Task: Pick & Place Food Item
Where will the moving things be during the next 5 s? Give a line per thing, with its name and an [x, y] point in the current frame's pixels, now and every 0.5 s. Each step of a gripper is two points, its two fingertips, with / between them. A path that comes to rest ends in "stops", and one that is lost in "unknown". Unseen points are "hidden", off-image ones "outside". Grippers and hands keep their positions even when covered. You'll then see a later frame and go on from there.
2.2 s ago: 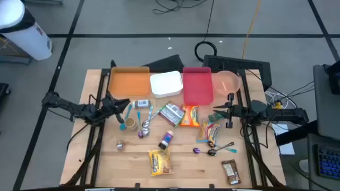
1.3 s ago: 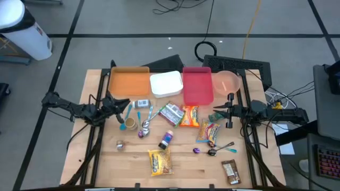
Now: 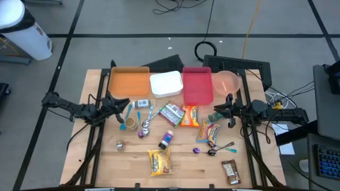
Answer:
robot's left gripper: [130, 99]/[131, 101] [128, 97]/[129, 98] [133, 110]/[133, 112] [133, 112]/[133, 114] [133, 111]/[133, 113] [133, 102]/[133, 111] [136, 112]/[134, 122] [133, 101]/[134, 112] [136, 106]/[137, 117] [133, 113]/[136, 123] [133, 114]/[135, 124]
robot's right gripper: [213, 110]/[213, 108] [213, 107]/[213, 105] [201, 113]/[201, 112] [193, 116]/[193, 114] [193, 116]/[193, 115] [193, 118]/[192, 115] [194, 116]/[194, 106] stops

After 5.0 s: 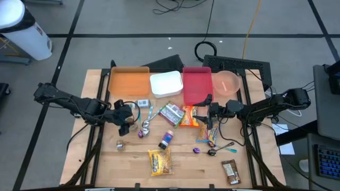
robot's left gripper: [133, 114]/[135, 124] [133, 118]/[134, 128] [132, 118]/[134, 128] [132, 118]/[133, 131] [131, 119]/[133, 130] [129, 117]/[131, 130] [125, 116]/[127, 128] [126, 121]/[128, 133] [126, 123]/[129, 133] [128, 125]/[131, 133] [130, 122]/[133, 131]

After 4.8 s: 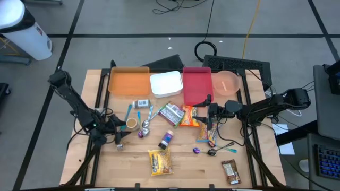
jar with tan lid: [133, 124] [133, 122] [134, 119] [135, 118] [138, 118] [142, 117] [151, 114] [165, 113] [171, 113] [167, 112] [162, 113]
robot's left gripper: [129, 124]/[132, 132] [133, 121]/[135, 130] [134, 116]/[138, 125] [137, 115]/[141, 123] [139, 114]/[143, 122] [147, 112]/[150, 123] [159, 108]/[160, 119] [169, 112]/[170, 122] [174, 112]/[173, 123] [166, 108]/[167, 119] [161, 108]/[162, 119]
robot's right gripper: [192, 116]/[192, 106] [192, 116]/[192, 106] [192, 116]/[192, 106] [192, 116]/[192, 106] [192, 116]/[192, 106] [192, 114]/[192, 105] [179, 116]/[179, 115] [171, 119]/[171, 119] [170, 120]/[170, 120] [170, 122]/[170, 119] [173, 123]/[172, 115]

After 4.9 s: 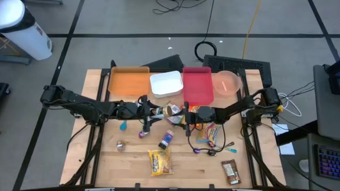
jar with tan lid: [161, 112] [164, 114] [167, 116] [169, 116] [169, 116] [170, 117] [170, 117] [169, 115] [170, 117] [168, 104] [184, 84]
robot's left gripper: [161, 108]/[162, 119] [163, 111]/[163, 121] [167, 113]/[167, 123] [168, 111]/[169, 122] [169, 111]/[169, 122] [169, 112]/[169, 123] [168, 110]/[168, 124] [153, 105]/[154, 119] [149, 103]/[151, 117] stops
robot's right gripper: [172, 123]/[171, 116] [173, 120]/[173, 109] [174, 123]/[173, 112] [174, 122]/[173, 111] [173, 122]/[173, 111] [174, 121]/[173, 112] [174, 122]/[174, 112] [174, 119]/[174, 109] [174, 120]/[174, 111] [171, 105]/[171, 96] [184, 84]/[187, 75]

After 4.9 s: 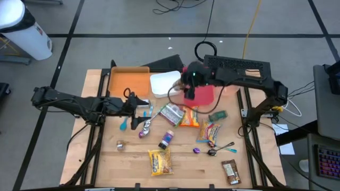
jar with tan lid: [181, 86] [193, 77] [191, 77] [191, 76] [192, 74] [193, 78] [193, 88] [190, 92] stops
robot's right gripper: [181, 87]/[183, 78] [192, 79]/[196, 71] [189, 79]/[192, 72] [188, 74]/[192, 67] [189, 75]/[193, 69] [193, 83]/[197, 76] [189, 93]/[190, 86] [188, 97]/[189, 89] [188, 98]/[189, 90] [189, 99]/[190, 90] [194, 96]/[195, 85]

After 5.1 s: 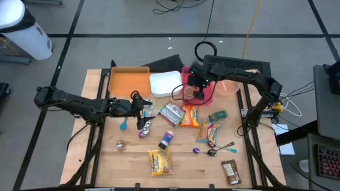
robot's left gripper: [153, 103]/[156, 117] [153, 104]/[156, 117] [153, 103]/[156, 116] [152, 100]/[155, 113] [146, 105]/[146, 121] [153, 110]/[155, 125] [159, 112]/[161, 127] [159, 112]/[161, 127] [146, 114]/[150, 126] [126, 124]/[132, 133] [119, 126]/[125, 136]
robot's right gripper: [195, 94]/[196, 83] [197, 94]/[200, 84] [201, 103]/[204, 93] [200, 102]/[202, 91] [205, 112]/[204, 100] [196, 115]/[197, 104] [194, 115]/[195, 104] [194, 118]/[195, 106] [190, 116]/[191, 104] [189, 111]/[190, 99] [189, 112]/[190, 100]

